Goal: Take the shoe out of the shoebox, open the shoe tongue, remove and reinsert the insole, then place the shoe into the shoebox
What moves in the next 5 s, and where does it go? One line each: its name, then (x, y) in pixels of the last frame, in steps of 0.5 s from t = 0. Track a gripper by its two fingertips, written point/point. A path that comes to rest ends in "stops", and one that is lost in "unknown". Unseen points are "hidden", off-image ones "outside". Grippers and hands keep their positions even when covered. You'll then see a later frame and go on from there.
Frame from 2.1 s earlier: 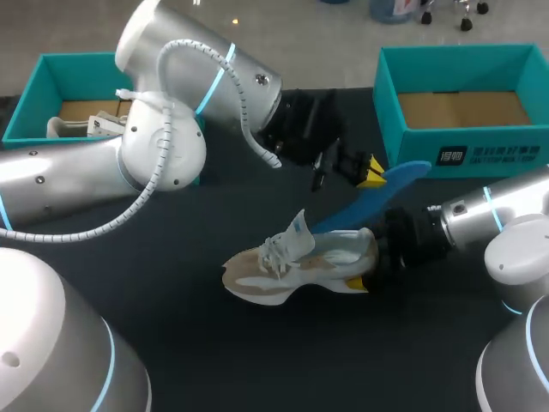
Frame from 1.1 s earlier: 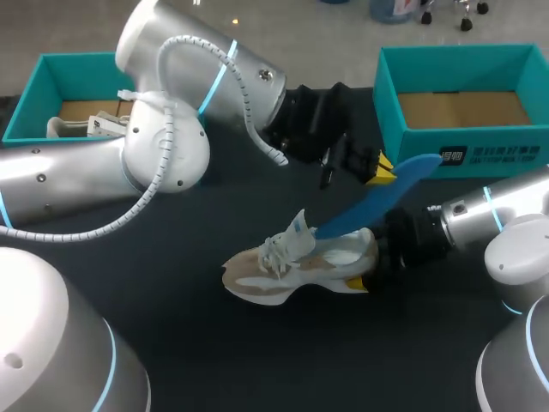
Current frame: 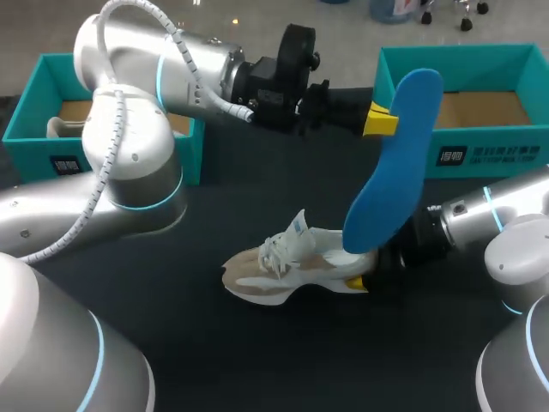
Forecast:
blue and black insole: (395, 167) (400, 189) (395, 205) (374, 206) (356, 203) (355, 203) (354, 197) (351, 180) stops
left gripper: (397, 125)/(394, 120) (400, 137)/(397, 135) (394, 148)/(391, 148) (369, 152)/(366, 153) (349, 151)/(347, 151) (348, 151)/(346, 152) (348, 147)/(345, 148) (346, 129)/(344, 130) stops
right gripper: (346, 282)/(342, 245) (346, 282)/(342, 245) (346, 282)/(342, 245) (346, 282)/(342, 245) (346, 282)/(342, 245) (346, 282)/(342, 245) (346, 282)/(342, 245) (346, 283)/(342, 244) (348, 285)/(344, 242) (354, 285)/(348, 240) (358, 284)/(350, 238)

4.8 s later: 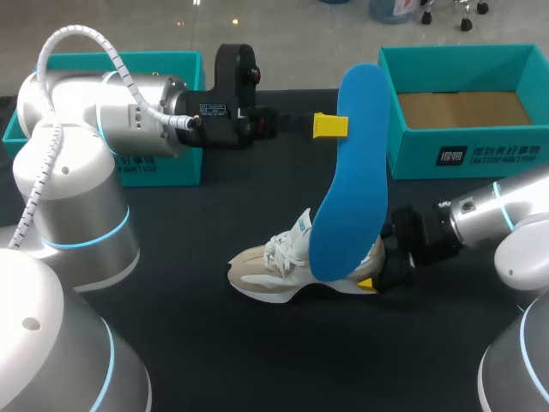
right gripper: (357, 285)/(350, 239) (359, 282)/(351, 236) (368, 270)/(355, 229) (369, 266)/(354, 230) (366, 265)/(350, 233) (361, 263)/(347, 235) (359, 263)/(346, 236) (359, 264)/(346, 236) (357, 257)/(346, 230) (349, 251)/(341, 224) (335, 254)/(330, 233)

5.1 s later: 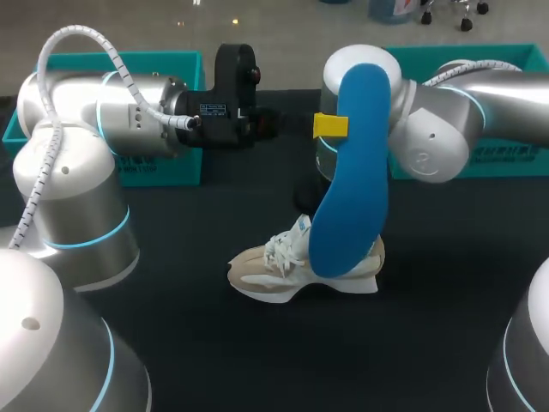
beige and white sneaker: (306, 264) (307, 263) (301, 244) (291, 220) (295, 212) (301, 210) (296, 216) (292, 222) stops
right gripper: (332, 255)/(328, 235) (334, 245)/(332, 239) (329, 219)/(328, 213) (322, 200)/(325, 195) (325, 195)/(329, 190) (327, 198)/(331, 194) (319, 206)/(324, 203) (312, 211)/(318, 208) (309, 212)/(316, 207) (311, 210)/(318, 195) (324, 199)/(323, 176)

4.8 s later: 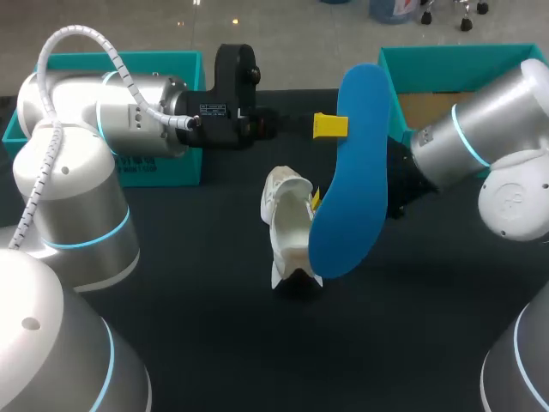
blue and black insole: (353, 174) (353, 174) (352, 172) (351, 170) (345, 142) (338, 131) (330, 127) (325, 123) (324, 138) (333, 137) (335, 141)
left gripper: (348, 126)/(346, 127) (348, 126)/(346, 127) (347, 126)/(344, 126) (345, 126)/(342, 124) (338, 117)/(335, 111) (330, 118)/(327, 110) (320, 125)/(319, 116) (315, 135)/(315, 126) (313, 161)/(316, 152) (323, 163)/(327, 155) (323, 167)/(330, 152)
right gripper: (311, 209)/(319, 187) (342, 185)/(328, 160) (358, 173)/(349, 137) (374, 160)/(371, 114) (374, 160)/(371, 114) (374, 160)/(371, 114) (374, 160)/(371, 114) (373, 159)/(369, 113) (365, 154)/(362, 108) (355, 146)/(349, 116) (353, 139)/(347, 127)

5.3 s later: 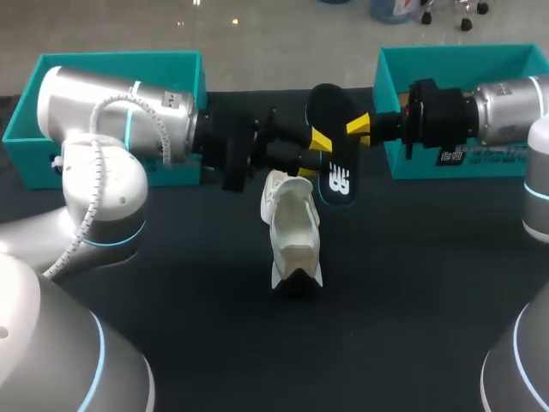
blue and black insole: (335, 143) (336, 147) (334, 153) (332, 157) (328, 158) (326, 158) (325, 156) (324, 156) (326, 158) stops
left gripper: (318, 173)/(332, 147) (283, 159)/(317, 119) (274, 139)/(322, 106) (275, 128)/(332, 104) (280, 116)/(339, 99) (291, 104)/(353, 95) (295, 98)/(358, 93) (299, 97)/(361, 93) (294, 107)/(355, 97) (276, 121)/(330, 103) (271, 129)/(316, 101)
right gripper: (353, 139)/(347, 130) (353, 142)/(348, 134) (352, 148)/(346, 139) (350, 152)/(344, 143) (346, 152)/(340, 143) (344, 152)/(338, 143) stops

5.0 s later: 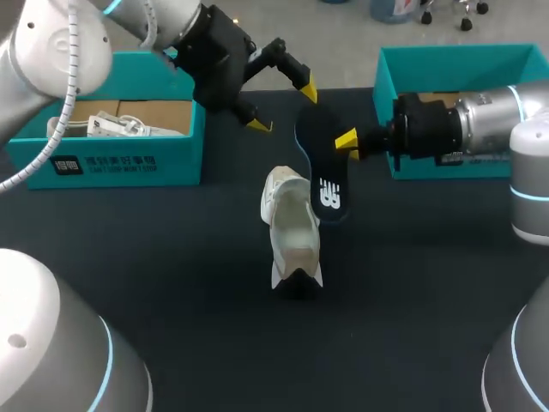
blue and black insole: (323, 161) (324, 148) (326, 145) (325, 143) (321, 143) (314, 146) (309, 149) (306, 151) (304, 155) (299, 155) (299, 155)
left gripper: (271, 129)/(316, 101) (273, 138)/(306, 102) (269, 150)/(292, 109) (269, 152)/(287, 110) (276, 160)/(289, 117) (290, 158)/(299, 123) (304, 149)/(309, 130) (309, 146)/(312, 138) (307, 148)/(310, 142) stops
right gripper: (341, 153)/(335, 144) (342, 142)/(336, 134) (344, 139)/(338, 130) (344, 138)/(338, 129) (339, 138)/(333, 129) (331, 141)/(325, 132) (326, 143)/(320, 134) (328, 148)/(323, 134) (343, 159)/(338, 130) (366, 168)/(357, 124) (406, 176)/(393, 139)

